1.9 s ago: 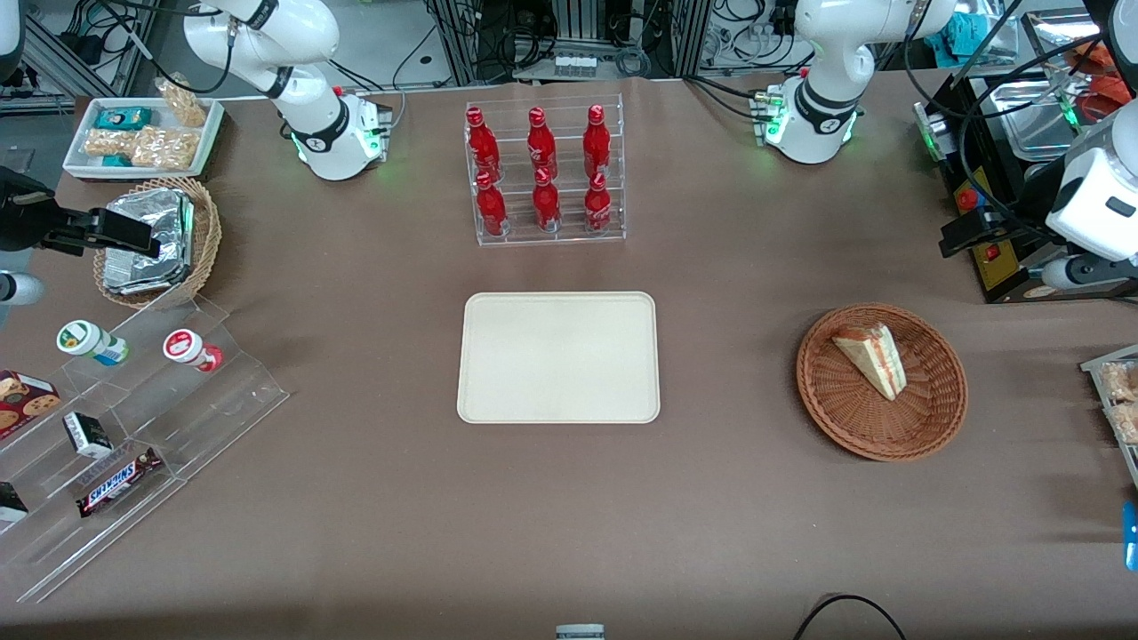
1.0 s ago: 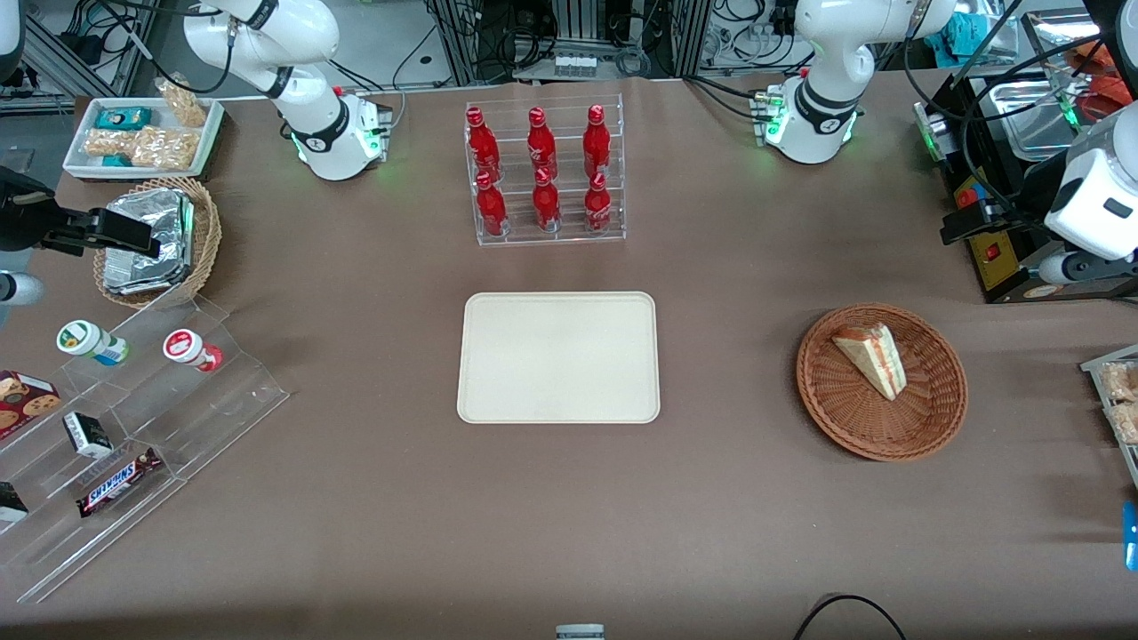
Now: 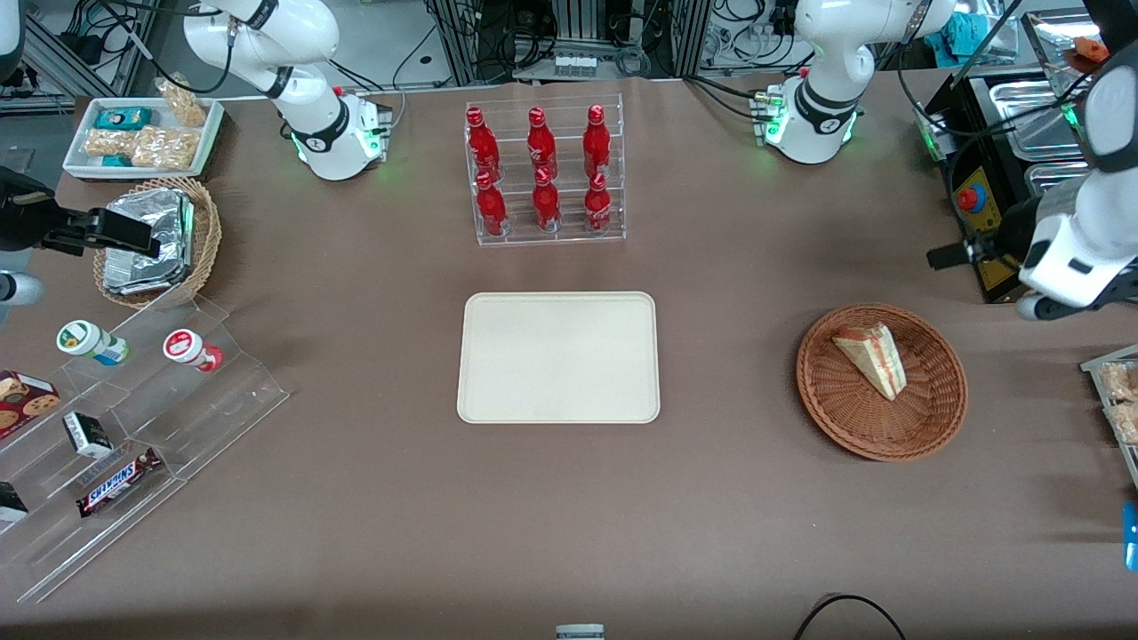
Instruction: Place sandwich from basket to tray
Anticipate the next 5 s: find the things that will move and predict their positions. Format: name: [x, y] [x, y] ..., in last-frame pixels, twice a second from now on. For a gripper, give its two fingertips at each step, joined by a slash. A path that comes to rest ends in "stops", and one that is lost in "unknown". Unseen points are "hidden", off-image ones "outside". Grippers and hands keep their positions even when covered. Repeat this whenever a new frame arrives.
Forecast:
wrapped triangular sandwich: [873, 359] [873, 359] [873, 359] [873, 359] [873, 359] [872, 361] [846, 356] [778, 348] [692, 346] [641, 346] [610, 345]
gripper: [931, 261]/[991, 243] [894, 314]/[944, 297] [874, 336]/[919, 319] [865, 351]/[909, 334] [854, 355]/[895, 340] [862, 352]/[879, 346] [857, 346]/[865, 343] [767, 327]/[776, 325] [673, 318]/[684, 316] [622, 333]/[633, 332] [582, 326]/[596, 328]

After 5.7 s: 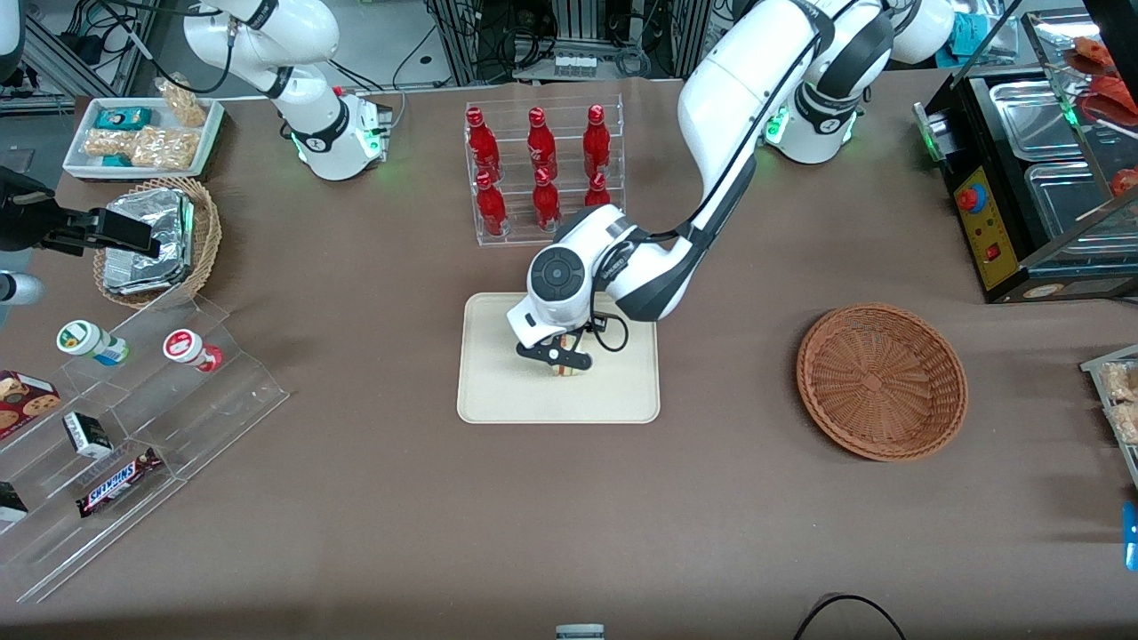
gripper: [562, 325]/[578, 329] [553, 327]/[580, 331] [543, 325]/[588, 332] [560, 333]/[610, 338] [660, 310]/[721, 310] [870, 252]/[944, 250] [950, 204]/[1029, 191] stops

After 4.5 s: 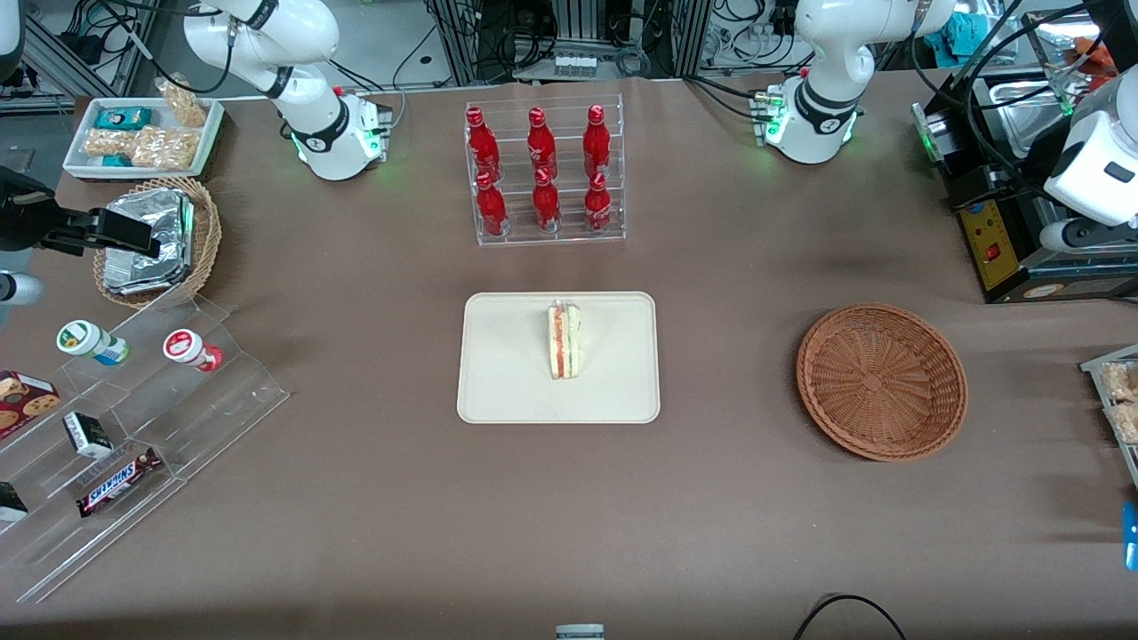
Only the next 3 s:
gripper: [953, 205]/[1026, 190] [950, 205]/[1022, 191] [956, 207]/[1027, 193] [958, 209]/[1029, 194] [969, 212]/[1039, 196] [977, 232]/[1047, 215] [975, 240]/[1046, 228]

